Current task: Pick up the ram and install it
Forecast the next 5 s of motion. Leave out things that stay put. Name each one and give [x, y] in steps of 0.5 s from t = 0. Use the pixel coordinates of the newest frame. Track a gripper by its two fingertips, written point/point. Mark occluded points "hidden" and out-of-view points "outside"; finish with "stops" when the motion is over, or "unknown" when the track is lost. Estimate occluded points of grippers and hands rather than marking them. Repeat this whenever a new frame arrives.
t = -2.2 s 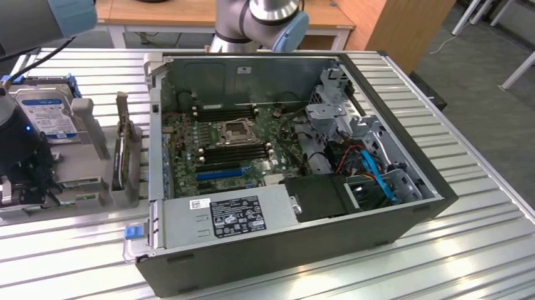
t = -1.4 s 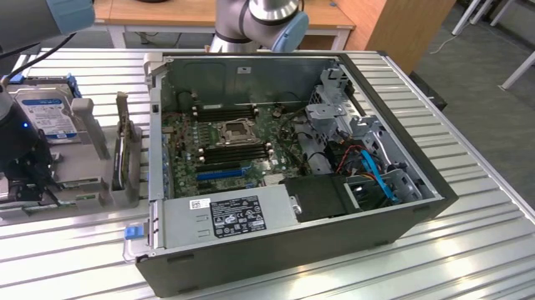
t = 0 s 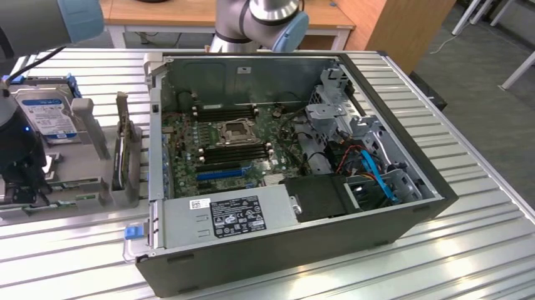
gripper: [45, 194]/[41, 205] [47, 197]/[44, 207] [42, 198]/[39, 209] [42, 200]/[38, 210] [42, 201]/[39, 211] [43, 201]/[40, 212] [43, 201]/[40, 211] [43, 201]/[40, 211] [42, 205]/[41, 207] stops

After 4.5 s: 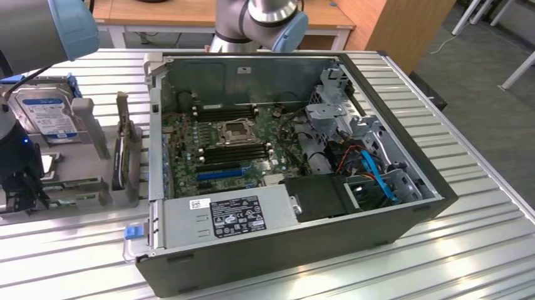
green RAM stick: [48, 204] [48, 204] [45, 201] [40, 195] [34, 187] [28, 179] [22, 171] [13, 160] [6, 150] [5, 140] [11, 135]
gripper: [42, 205]/[41, 207] [42, 205]/[41, 207] [41, 204]/[41, 206] [35, 197]/[34, 199] [28, 189]/[27, 191] [21, 181]/[20, 183] [13, 172]/[12, 174] [4, 163]/[3, 165] outside outside outside

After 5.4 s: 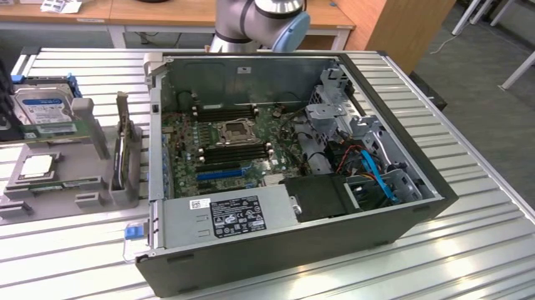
green RAM stick: [18, 133] [24, 133] [36, 133] [55, 133] [72, 132] [88, 129] [102, 124] [120, 121] [139, 119] [157, 116] [173, 115]
gripper: [14, 135]/[13, 137] [17, 135]/[16, 137] [28, 134]/[28, 136] [49, 133]/[49, 135] [69, 132]/[69, 134] [76, 127]/[76, 129] [89, 124]/[89, 126] [107, 123]/[107, 125] [130, 121]/[130, 122] [147, 118]/[147, 120] [165, 116]/[165, 117]

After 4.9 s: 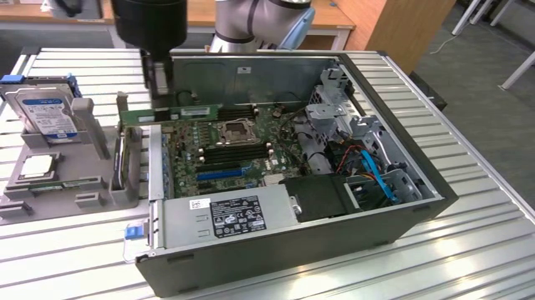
green RAM stick: [169, 115] [188, 113] [203, 111] [217, 109] [225, 108] [234, 107] [243, 106] [251, 105] [255, 104] stops
gripper: [162, 116]/[162, 118] [178, 114]/[178, 116] [192, 112]/[193, 114] [207, 110]/[207, 112] [219, 108]/[220, 110] [232, 107]/[233, 109] [245, 106]/[245, 107] [246, 105]/[247, 107] [245, 103]/[246, 104] stops

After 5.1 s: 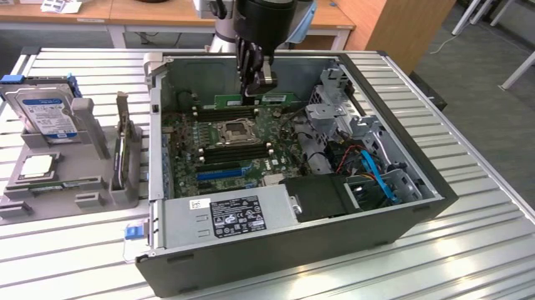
green RAM stick: [254, 102] [254, 102] [253, 103] [252, 108] [251, 112] [251, 116] [250, 120] [249, 123] [245, 125] [242, 127] [238, 129]
gripper: [245, 101]/[245, 103] [245, 101]/[245, 103] [245, 103]/[245, 105] [244, 108]/[245, 109] [244, 112]/[244, 113] [243, 116]/[244, 117] [243, 119]/[243, 121] [242, 123]/[243, 125] [242, 127]/[242, 128] [242, 128]/[242, 130] [233, 129]/[234, 131]

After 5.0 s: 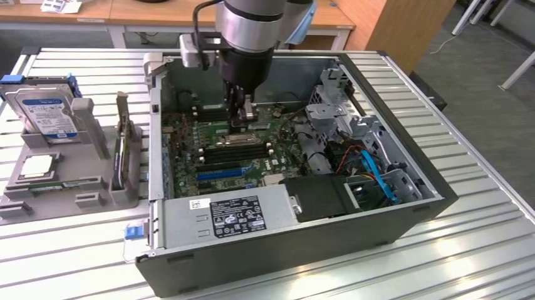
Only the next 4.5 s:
green RAM stick: [238, 129] [237, 130] [236, 131] [235, 132] [235, 135] [235, 141] [235, 145] [235, 148] stops
gripper: [233, 129]/[234, 131] [229, 129]/[229, 130] [228, 128]/[228, 129] [230, 131]/[230, 132] [230, 135]/[230, 137] [230, 139]/[231, 141] [230, 144]/[231, 146] [230, 147]/[231, 148] stops

